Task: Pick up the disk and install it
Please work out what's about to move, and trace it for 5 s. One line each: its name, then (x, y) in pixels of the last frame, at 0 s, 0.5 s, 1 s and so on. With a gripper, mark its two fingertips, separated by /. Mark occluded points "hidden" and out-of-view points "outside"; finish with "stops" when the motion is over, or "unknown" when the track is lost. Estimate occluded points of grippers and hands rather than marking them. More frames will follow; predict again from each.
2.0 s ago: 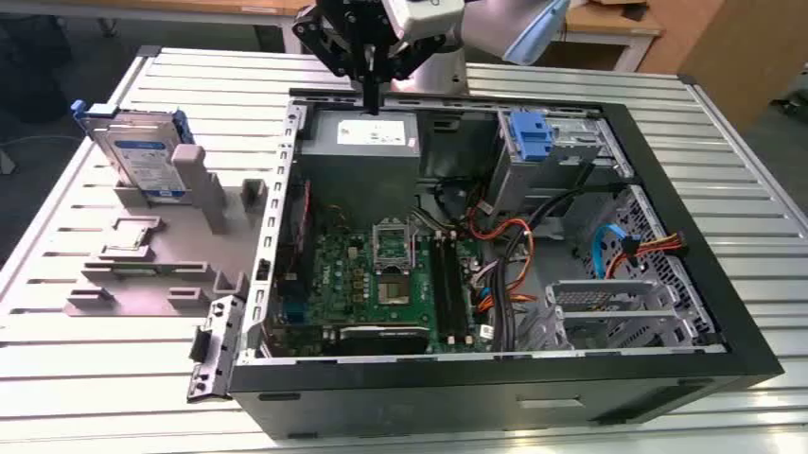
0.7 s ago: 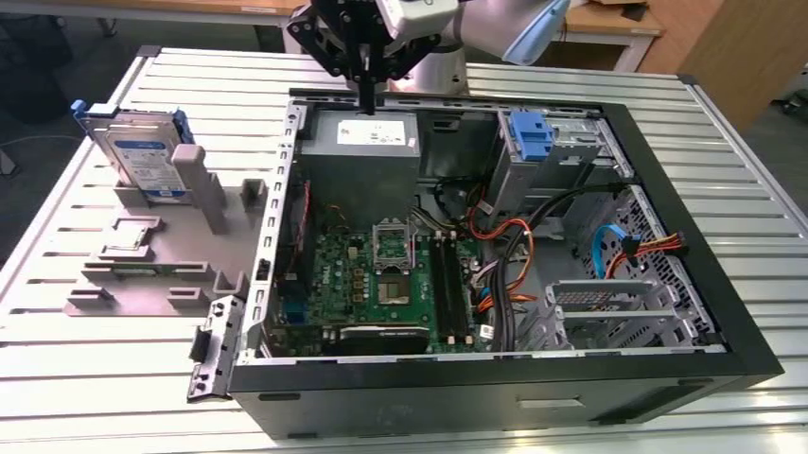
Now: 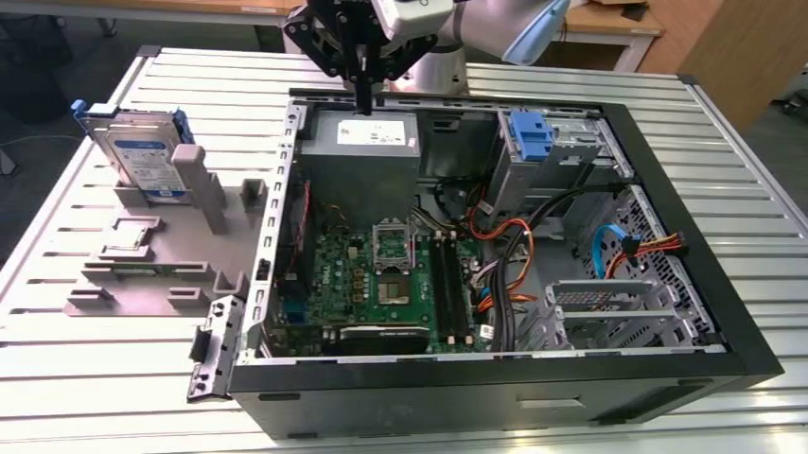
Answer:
gripper: (366, 110)/(366, 110) (365, 110)/(365, 110) (363, 111)/(363, 111) (359, 111)/(358, 111) (356, 111)/(355, 111) (352, 111)/(352, 111) (349, 112)/(349, 112) (346, 112)/(345, 112) (340, 113)/(340, 113) (336, 113)/(336, 113) (331, 113)/(330, 113)

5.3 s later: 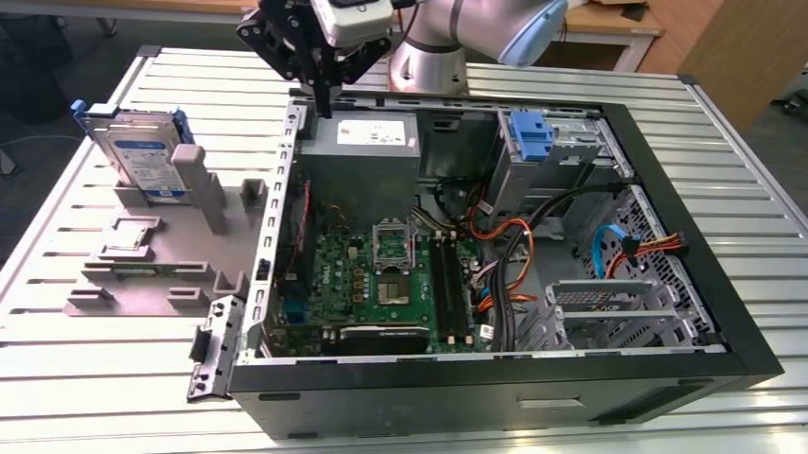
gripper: (328, 113)/(327, 113) (326, 113)/(326, 113) (325, 113)/(324, 113) (321, 113)/(321, 113) (317, 113)/(316, 113) (313, 113)/(313, 113) (309, 113)/(309, 113) (305, 113)/(305, 113) (302, 113)/(301, 113) stops

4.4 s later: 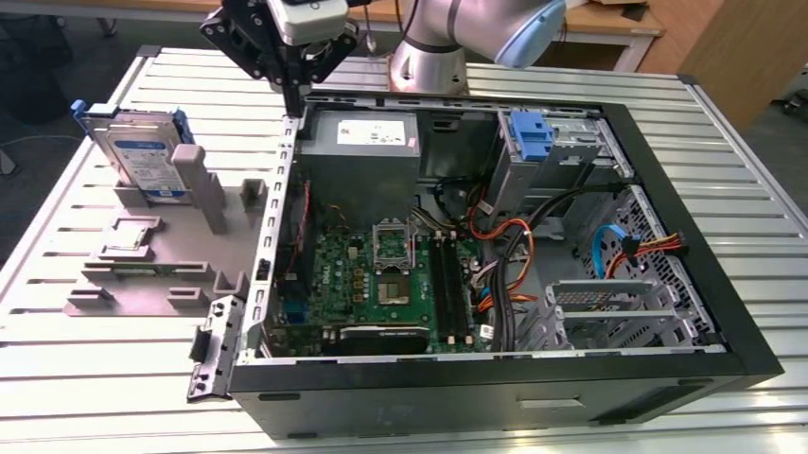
gripper: (299, 112)/(299, 112) (298, 111)/(298, 111) (291, 110)/(291, 110) (286, 109)/(286, 109) (285, 109)/(285, 109) (284, 109)/(284, 109) (282, 109)/(282, 109) (279, 109)/(279, 109) stops

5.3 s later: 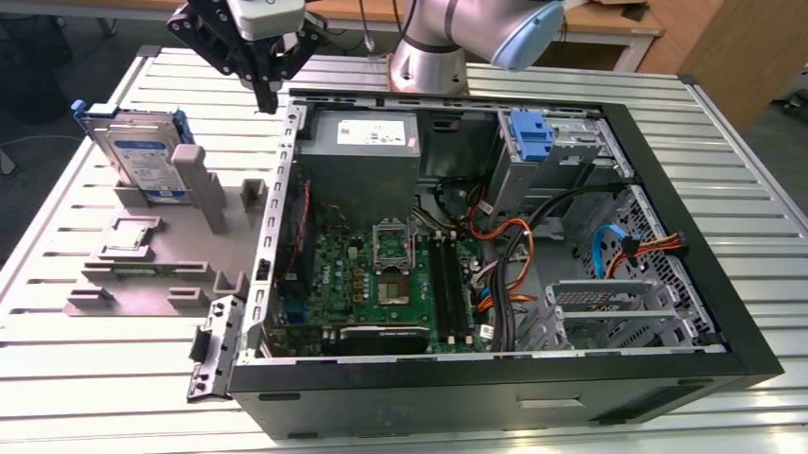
gripper: (272, 109)/(272, 109) (267, 109)/(267, 109) (262, 109)/(262, 109) (257, 109)/(257, 109) (254, 109)/(254, 109) (251, 109)/(251, 109) (248, 109)/(247, 109) (243, 109)/(243, 109) stops

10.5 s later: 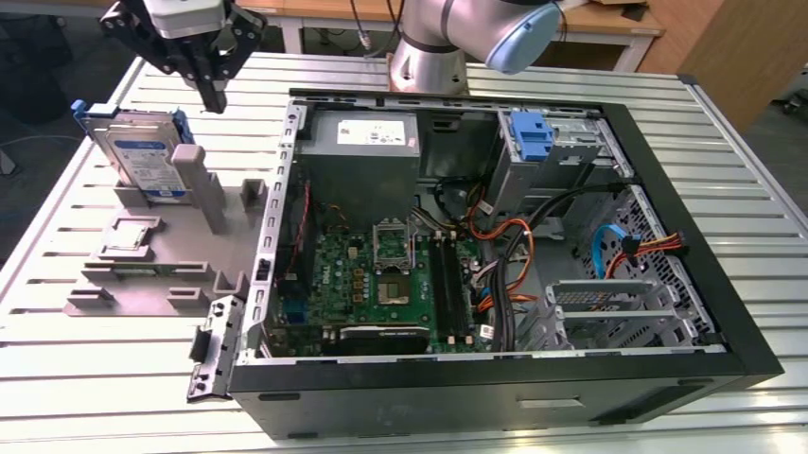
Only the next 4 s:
gripper: (220, 108)/(220, 108) (219, 108)/(219, 108) (216, 109)/(216, 109) (211, 109)/(211, 109) (205, 109)/(204, 109) (199, 109)/(199, 109) (196, 106)/(196, 106) (191, 104)/(191, 104) (186, 102)/(186, 102)

